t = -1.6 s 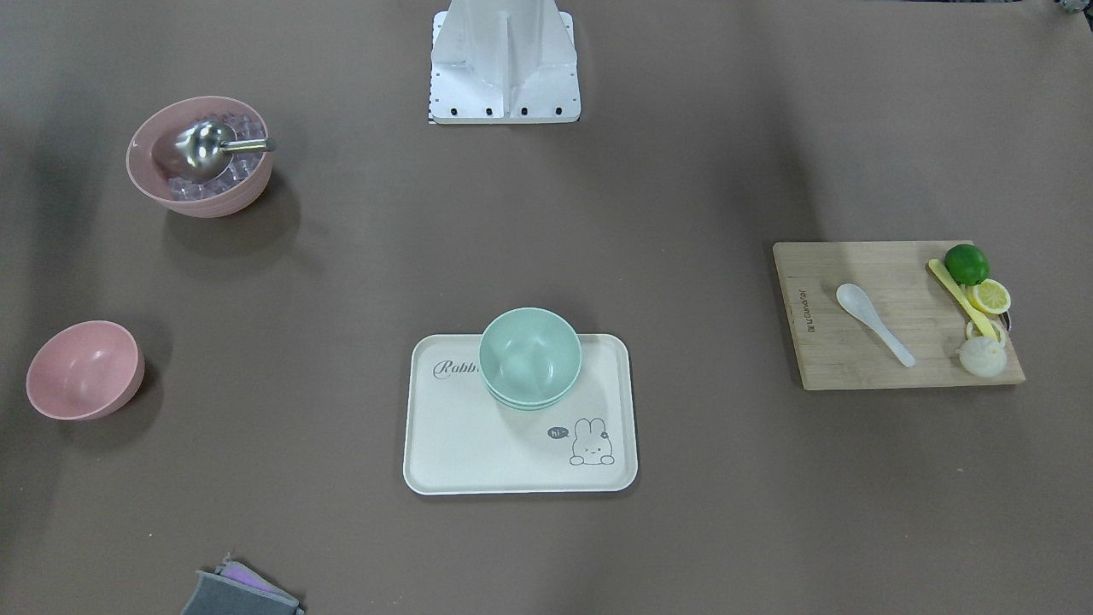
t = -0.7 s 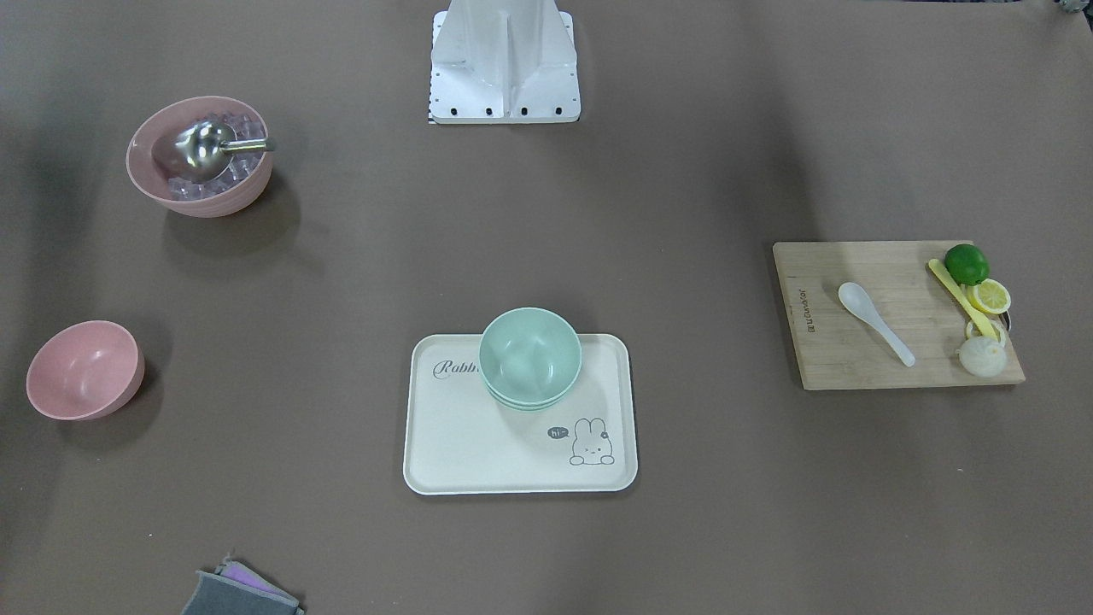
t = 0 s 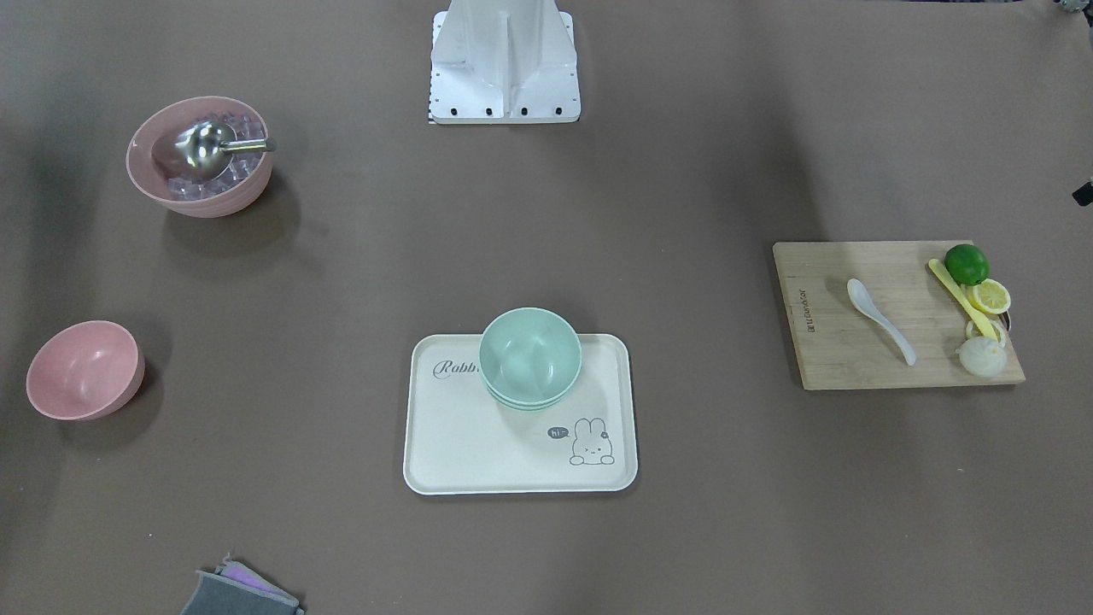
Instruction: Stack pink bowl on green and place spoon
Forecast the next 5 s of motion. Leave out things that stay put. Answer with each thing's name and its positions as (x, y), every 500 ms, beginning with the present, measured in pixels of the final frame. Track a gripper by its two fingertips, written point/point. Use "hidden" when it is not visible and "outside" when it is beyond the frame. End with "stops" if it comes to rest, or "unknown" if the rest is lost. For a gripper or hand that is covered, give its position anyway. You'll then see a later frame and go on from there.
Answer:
small pink bowl: (85, 371) (85, 371) (85, 371) (86, 371) (87, 371) (129, 374) (248, 361) (414, 327) (494, 321) (513, 336) (529, 349)
robot's left gripper: outside/(1079, 202) outside/(1071, 208) (1084, 245)/(1037, 245) (1068, 249)/(1021, 247) (1063, 248)/(1017, 246) (1041, 252)/(997, 254) (973, 268)/(929, 279) (934, 299)/(895, 313) (914, 310)/(876, 323) (912, 313)/(874, 327) (900, 317)/(867, 329)
robot's right gripper: outside outside (4, 341)/outside (55, 369)/outside (70, 373)/(22, 379) (76, 383)/(72, 384) (224, 368)/(221, 368) (400, 324)/(397, 323) (478, 313)/(475, 312) (488, 324)/(485, 323) (493, 327)/(480, 323)

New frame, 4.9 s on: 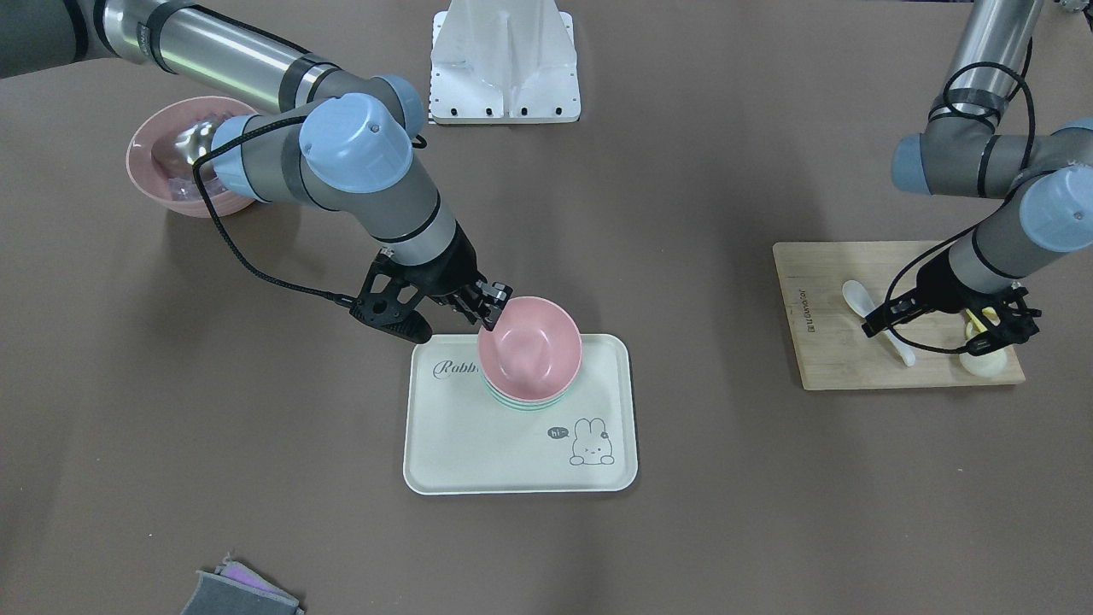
white spoon: (874, 319) (802, 318) (730, 317) (657, 316) (613, 338) (568, 361) (546, 372) stops
robot's left gripper: (902, 317)/(868, 329) (881, 322)/(868, 327) (834, 330)/(824, 334) (669, 321)/(658, 326) (575, 334)/(563, 340) (573, 344)/(548, 353) (725, 312)/(672, 327) (919, 261)/(861, 259) (1037, 223)/(976, 208) (1053, 217)/(992, 204) (1056, 227)/(995, 214)
robot's right gripper: (490, 326)/(483, 324) (503, 332)/(448, 314) (419, 335)/(363, 313) (265, 348)/(210, 330) (191, 353)/(134, 341) (179, 355)/(121, 342) (127, 358)/(68, 347) (12, 339)/outside outside outside outside

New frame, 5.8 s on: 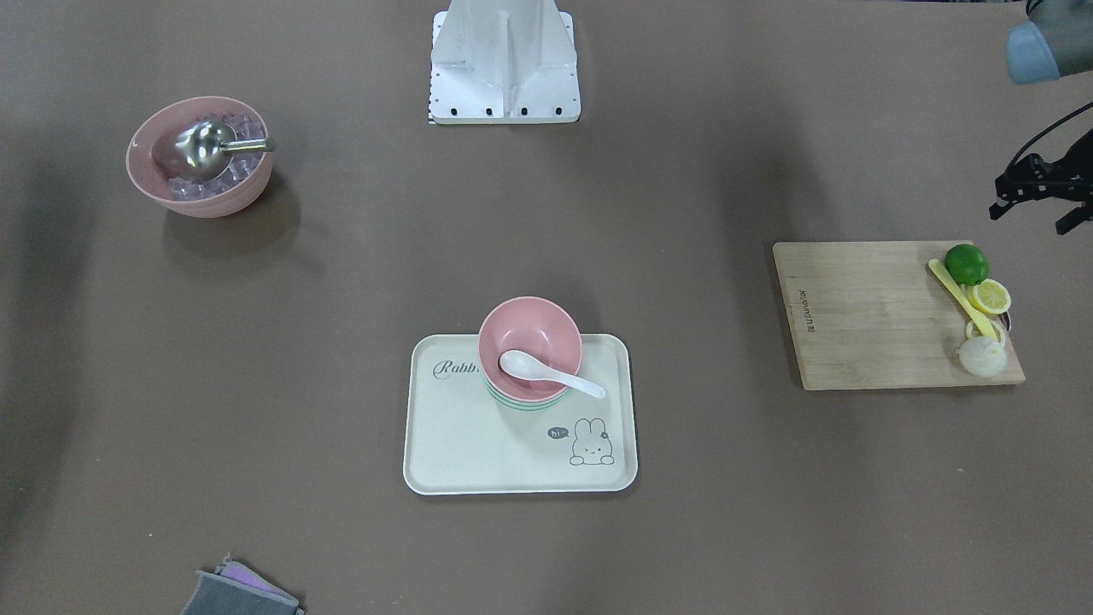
robot's left gripper: (1057, 230)/(996, 216) (1057, 237)/(995, 223) (1057, 242)/(995, 228) (1056, 246)/(994, 232) (1056, 248)/(994, 235) (1055, 250)/(994, 237) stops

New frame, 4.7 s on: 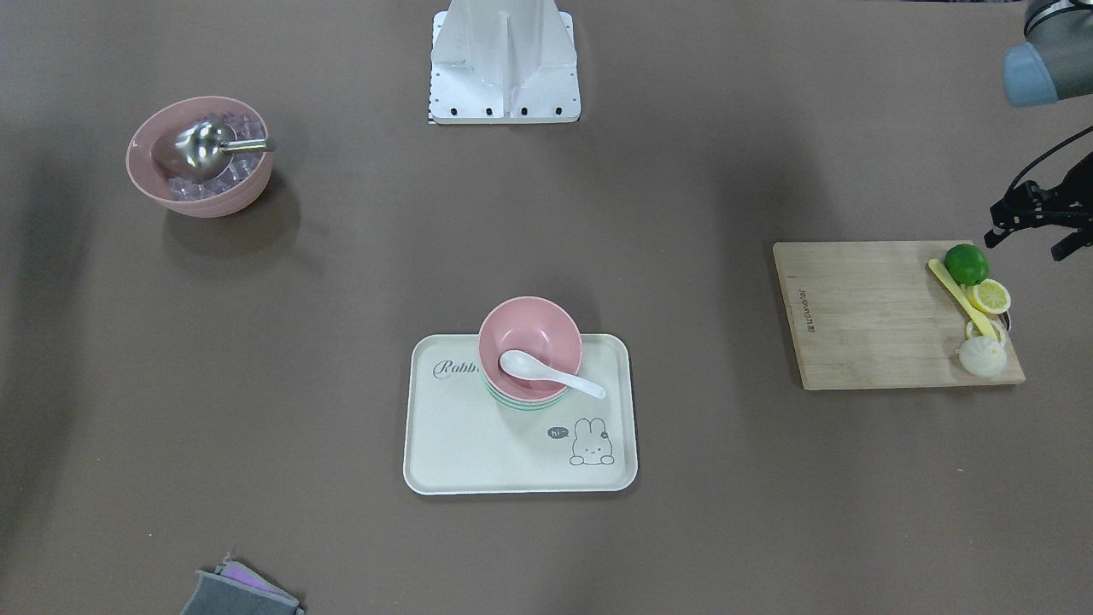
robot's left gripper: (1052, 256)/(990, 243) (1050, 258)/(988, 244) (1052, 271)/(987, 251) outside/(1030, 248) outside/(1069, 234) outside/(1086, 228) outside/(1089, 236) outside/(1091, 265) outside/(1076, 251) outside/(1058, 258) outside/(1041, 255)

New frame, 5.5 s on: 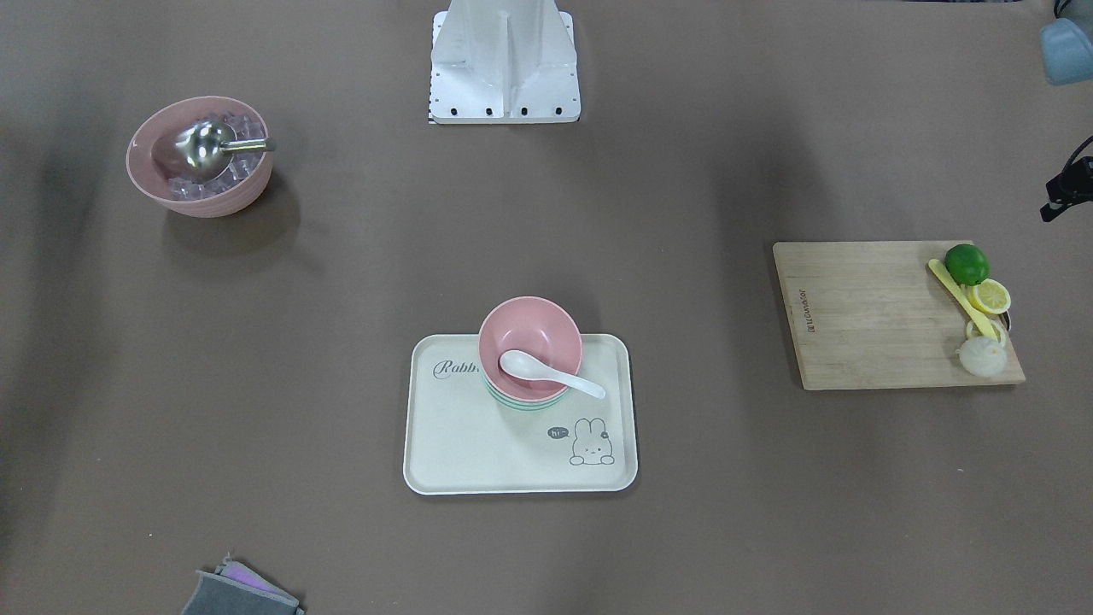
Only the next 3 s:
robot's left gripper: outside/(1046, 218) outside/(1058, 198) outside/(1058, 192) stops
robot's right gripper: outside outside outside outside outside outside (14, 293)/outside

